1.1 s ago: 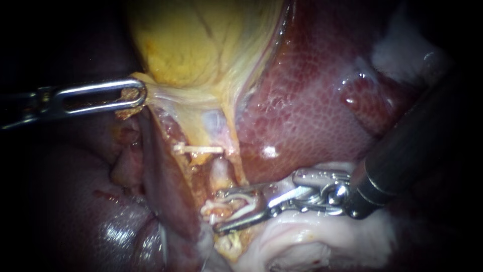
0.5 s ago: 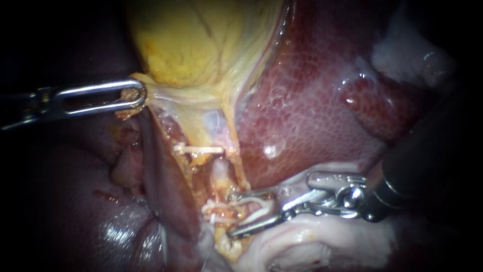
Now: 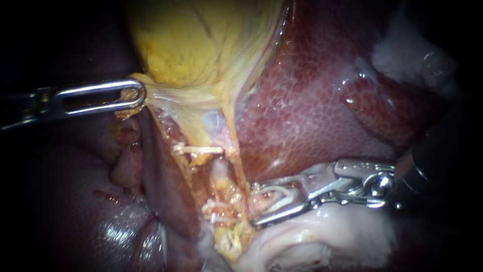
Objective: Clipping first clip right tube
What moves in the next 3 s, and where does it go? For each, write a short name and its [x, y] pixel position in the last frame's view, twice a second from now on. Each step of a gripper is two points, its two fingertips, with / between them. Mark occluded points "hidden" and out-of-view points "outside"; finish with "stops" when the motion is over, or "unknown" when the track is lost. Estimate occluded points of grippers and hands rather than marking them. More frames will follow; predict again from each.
white surgical clip: [274, 200] [270, 186] [255, 185] [254, 184] [252, 195] [250, 206] [248, 212]
right gripper: [251, 188]/[254, 224] [248, 173]/[251, 209] [234, 172]/[232, 208] [235, 171]/[231, 206] [232, 182]/[229, 218] [229, 192]/[226, 230] [227, 199]/[225, 237]

